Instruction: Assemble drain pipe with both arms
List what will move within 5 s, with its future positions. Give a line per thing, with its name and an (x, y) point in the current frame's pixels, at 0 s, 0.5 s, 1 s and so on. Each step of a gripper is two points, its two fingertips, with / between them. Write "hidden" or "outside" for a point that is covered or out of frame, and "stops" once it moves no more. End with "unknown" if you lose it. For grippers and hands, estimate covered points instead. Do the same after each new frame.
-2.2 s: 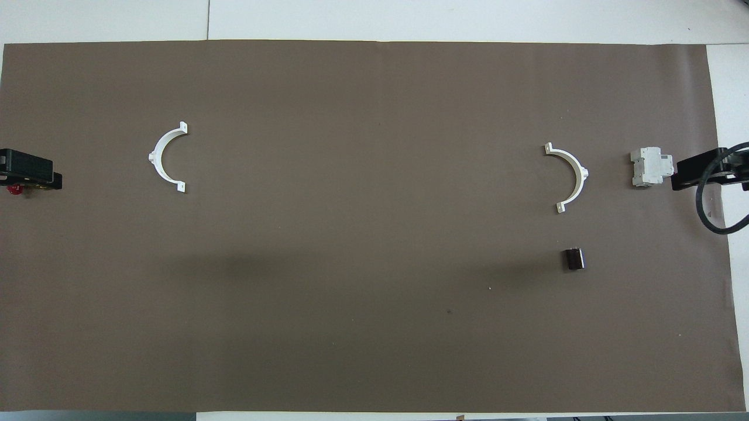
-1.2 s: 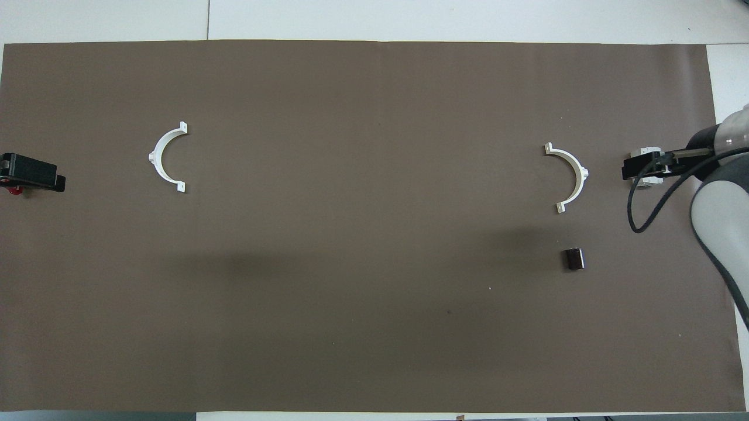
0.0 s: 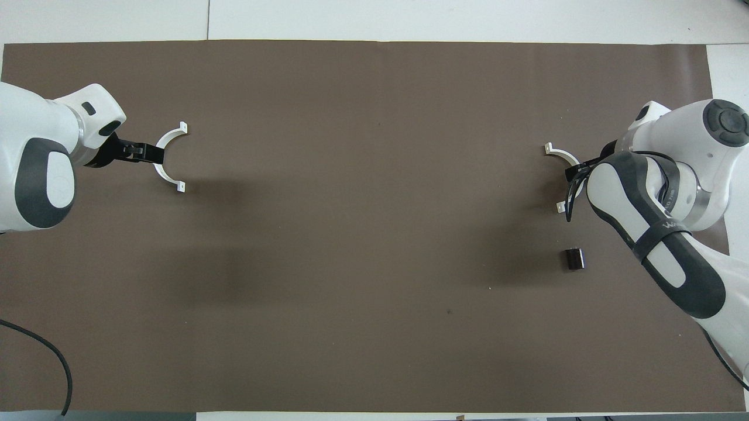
white half-ring pipe clamp: (169, 157) (169, 157) (169, 157) (166, 156) (171, 149) (199, 146) (260, 159) (316, 172) (342, 177) (350, 179) (354, 182)
white half-ring pipe clamp: (568, 177) (566, 177) (516, 162) (435, 166) (395, 178) stops
robot's left gripper: (157, 157)/(113, 153) (165, 155)/(126, 152) (164, 154)/(128, 152) (154, 154)/(144, 154) (143, 146)/(134, 146) (193, 142)/(183, 142) (263, 159)/(253, 158) (309, 172)/(300, 172) (336, 172)/(327, 172) (345, 177)/(336, 176) (345, 179)/(336, 178)
robot's right gripper: (595, 170)/(568, 177) (582, 173)/(574, 176) (532, 155)/(522, 156) (407, 177)/(398, 177) (414, 178)/(406, 179) (414, 182)/(405, 182) (436, 167)/(398, 170) (578, 150)/(525, 147) (690, 176)/(626, 171) (706, 182)/(641, 180) (705, 185)/(640, 183)

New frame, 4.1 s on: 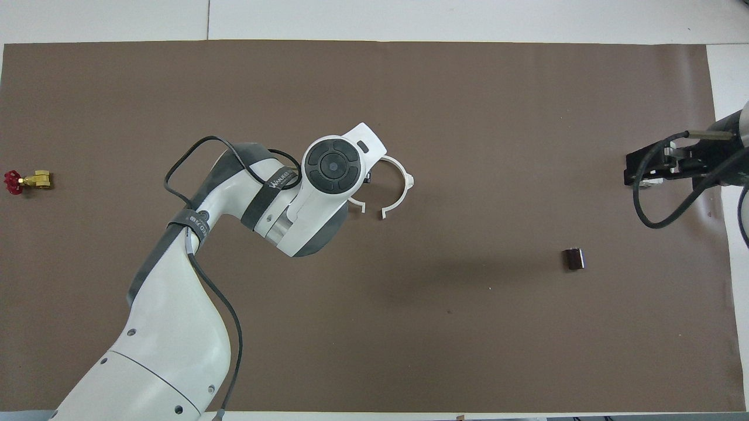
white half-ring pipe clamp: (348, 178) (351, 180) (355, 182) (359, 185) stops
robot's left gripper: (339, 173)/(330, 172) (345, 178)/(336, 177) (346, 179)/(337, 178) (350, 182)/(342, 182) stops
robot's right gripper: (694, 182)/(629, 178) (706, 182)/(640, 180) (704, 188)/(639, 186) (715, 186)/(650, 185) (714, 187)/(650, 186) (714, 187)/(650, 186) (716, 187)/(651, 186) (730, 193)/(663, 192) stops

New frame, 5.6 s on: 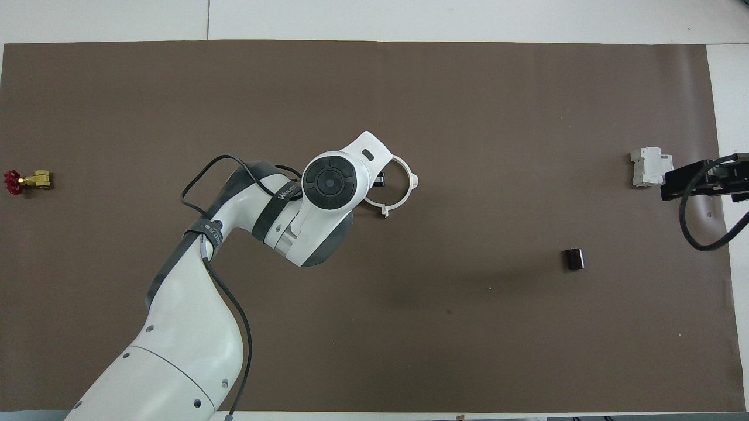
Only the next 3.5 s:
robot's left gripper: (358, 177)/(349, 178) (373, 174)/(334, 175) (362, 158)/(322, 164) (316, 139)/(282, 146) (222, 158)/(176, 161) (150, 169)/(98, 178) (90, 172)/(30, 182) (39, 173)/outside

